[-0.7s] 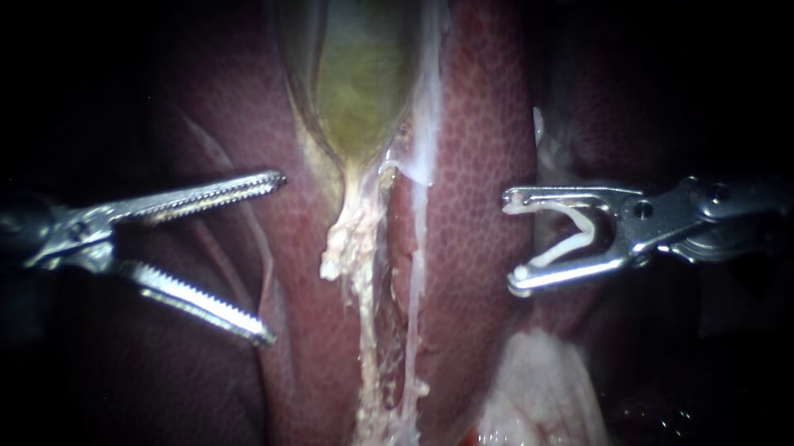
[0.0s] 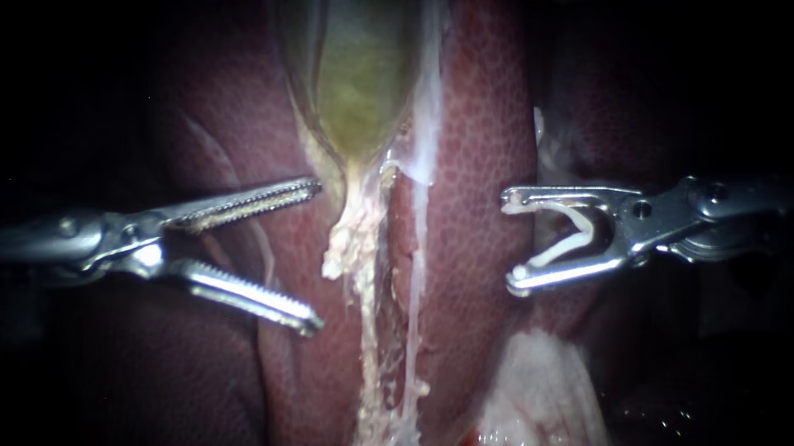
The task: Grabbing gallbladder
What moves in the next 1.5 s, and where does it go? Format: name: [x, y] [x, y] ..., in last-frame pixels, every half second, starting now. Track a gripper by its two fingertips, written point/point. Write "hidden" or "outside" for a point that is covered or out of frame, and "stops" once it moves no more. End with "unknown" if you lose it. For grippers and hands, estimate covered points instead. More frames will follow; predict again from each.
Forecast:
left gripper: [318, 186]/[320, 326] [352, 187]/[354, 286] [356, 232]/[359, 240] [308, 207]/[309, 214]

